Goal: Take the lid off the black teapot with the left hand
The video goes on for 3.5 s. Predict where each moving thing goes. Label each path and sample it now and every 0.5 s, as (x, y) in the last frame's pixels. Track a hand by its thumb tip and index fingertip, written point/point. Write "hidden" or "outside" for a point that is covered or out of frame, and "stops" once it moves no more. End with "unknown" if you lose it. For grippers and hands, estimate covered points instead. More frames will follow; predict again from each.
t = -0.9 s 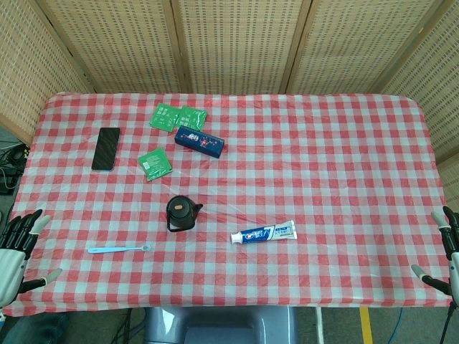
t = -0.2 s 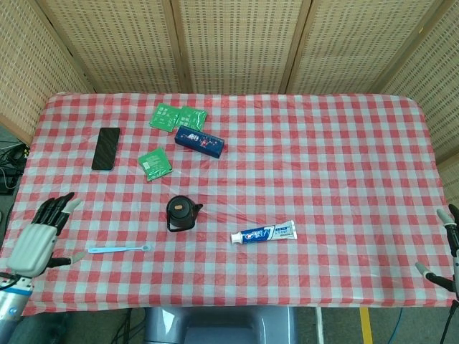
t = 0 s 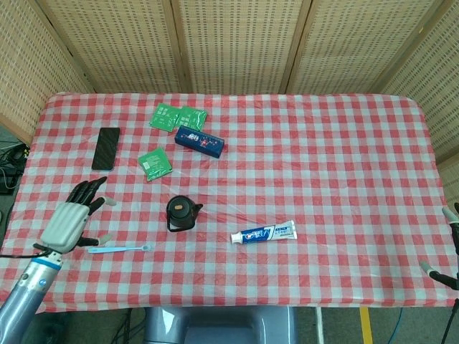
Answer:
black teapot lid: (179, 208) (179, 208) (179, 208) (179, 208) (179, 208) (178, 204) (164, 193) (152, 196)
left robot hand: (110, 236)/(115, 204) (160, 211)/(164, 196) (181, 214)/(185, 204) (178, 212)/(181, 203) (177, 211)/(179, 204) (177, 207)/(178, 200) (161, 196)/(163, 189) (150, 199)/(151, 192)
right robot hand: (421, 263)/(443, 209) (426, 262)/(448, 209) (428, 262)/(453, 210) (428, 262)/(452, 209) (429, 262)/(454, 209) (429, 262)/(454, 209) (426, 263)/(448, 210) (422, 264)/(443, 210)

